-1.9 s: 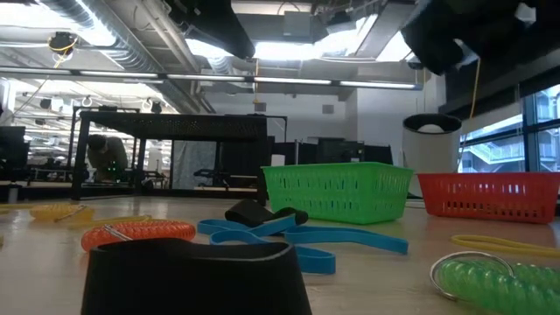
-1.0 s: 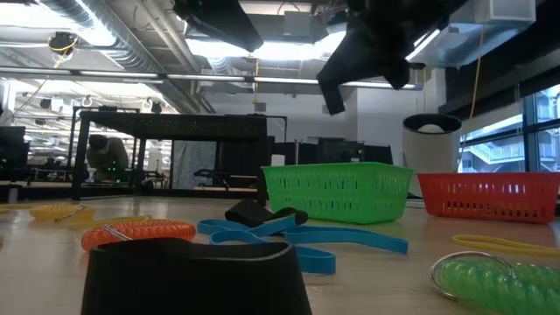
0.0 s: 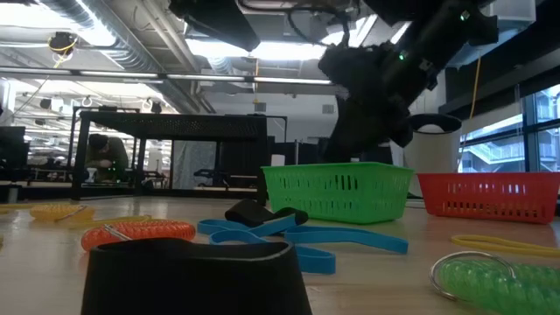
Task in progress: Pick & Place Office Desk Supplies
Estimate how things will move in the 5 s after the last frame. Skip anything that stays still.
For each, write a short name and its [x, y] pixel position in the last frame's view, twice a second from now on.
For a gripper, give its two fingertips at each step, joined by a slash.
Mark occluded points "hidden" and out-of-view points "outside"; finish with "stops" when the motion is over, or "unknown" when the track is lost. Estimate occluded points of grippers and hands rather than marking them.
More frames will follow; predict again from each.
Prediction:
black elastic band: [337, 179] [339, 197] [333, 206] stops
yellow coil keychain: [62, 213] [62, 213] [62, 213] [62, 213] [62, 213] [62, 213] [60, 213] [118, 167] hidden hidden hidden
robot's left gripper: [252, 48]/[257, 47] [251, 49]/[256, 48] [252, 49]/[257, 47] [207, 75]/[204, 62] [87, 145]/[54, 143] [75, 200]/[33, 207] [56, 221]/[30, 226] [102, 186]/[97, 187] outside outside outside
robot's right gripper: [325, 165]/[325, 165] [324, 189]/[326, 189] [318, 159]/[327, 164] [327, 118]/[334, 127] [331, 117]/[337, 129] [331, 117]/[337, 129] [331, 117]/[337, 129] [333, 97]/[338, 112] [321, 8]/[320, 30] outside outside

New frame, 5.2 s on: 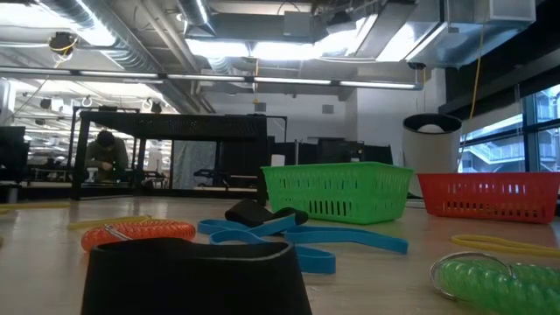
yellow coil keychain: hidden hidden hidden hidden [312, 53] [342, 136] [343, 150] [343, 162] [342, 170] hidden hidden
robot's left gripper: outside outside outside outside outside outside [277, 10]/outside [259, 8]/[270, 6] [260, 19]/[272, 20] [261, 25]/[272, 25] [219, 105]/[224, 101]
robot's right gripper: outside outside outside outside [318, 60]/[319, 62] [345, 141]/[347, 141] [346, 161]/[348, 161] [346, 160]/[348, 160] [346, 171]/[348, 170] [343, 173]/[351, 172] [337, 165]/[353, 163]

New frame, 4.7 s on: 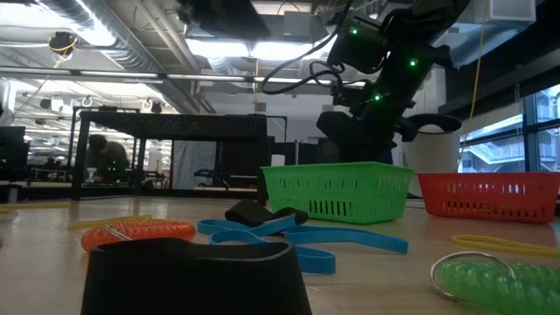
robot's left gripper: [257, 40]/[267, 39] [191, 133]/[188, 127] [170, 191]/[147, 187] [156, 237]/[129, 242] [157, 220]/[157, 220] [265, 25]/[265, 25] outside outside outside stops
robot's right gripper: [340, 172]/[353, 170] [336, 159]/[352, 157] [335, 158]/[350, 157] [332, 157]/[347, 157] [327, 147]/[343, 150] [337, 59]/[351, 72] outside outside outside outside outside

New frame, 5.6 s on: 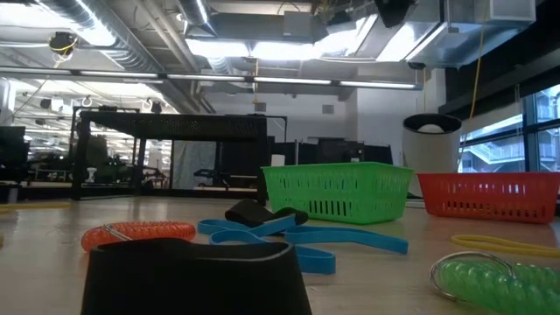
yellow rubber band: [324, 9] [345, 113] [352, 164] [350, 152] [341, 134] [310, 123] hidden hidden hidden hidden hidden
robot's left gripper: outside outside outside outside outside outside outside outside [85, 111]/[89, 108] [11, 144]/[20, 156] outside/[6, 206]
robot's right gripper: outside [347, 110]/[348, 110] [344, 155]/[345, 155] [342, 131]/[342, 131] [334, 119]/[334, 119] [310, 121]/[311, 121] [313, 159]/[314, 160] [313, 158]/[319, 165] [298, 112]/[306, 125] stops

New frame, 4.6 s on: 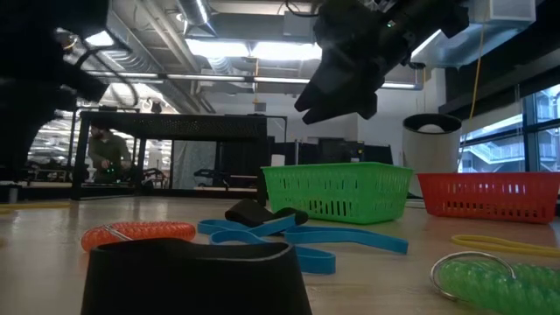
yellow rubber band: [30, 207] [30, 207] [30, 207] [84, 162] [174, 89] [213, 65] [229, 81] [262, 108] [300, 137] hidden hidden
robot's left gripper: outside/[8, 170] outside/[6, 212] outside/[2, 211] [65, 179]/[65, 179] [199, 64]/[199, 64] [218, 29]/[218, 29] [230, 47]/[230, 47] [266, 64]/[266, 64] [297, 109]/[297, 109] [317, 132]/[317, 132] [311, 128]/[319, 125]
robot's right gripper: [297, 110]/[304, 122] [298, 111]/[304, 122] [297, 113]/[304, 121] [297, 113]/[304, 121] [290, 104]/[298, 114] [285, 92]/[290, 105] [276, 79]/[281, 91] [298, 54]/[303, 65] [318, 64]/[324, 69] stops

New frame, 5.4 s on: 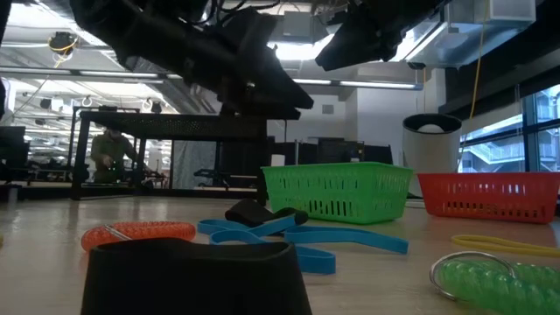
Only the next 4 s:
blue rubber band: hidden hidden hidden hidden hidden hidden [165, 114] [225, 55] [251, 26]
robot's left gripper: [298, 114]/[310, 105] [138, 119]/[128, 90] outside outside outside outside [126, 132]/[126, 132] [248, 21]/[248, 20] [257, 1]/[257, 0]
robot's right gripper: [318, 64]/[324, 69] [318, 64]/[324, 70] [317, 69]/[323, 74] [317, 73]/[323, 76] [317, 73]/[323, 76] [317, 73]/[323, 76] [307, 56]/[314, 64] [290, 31]/[299, 47] [262, 6]/[265, 26]

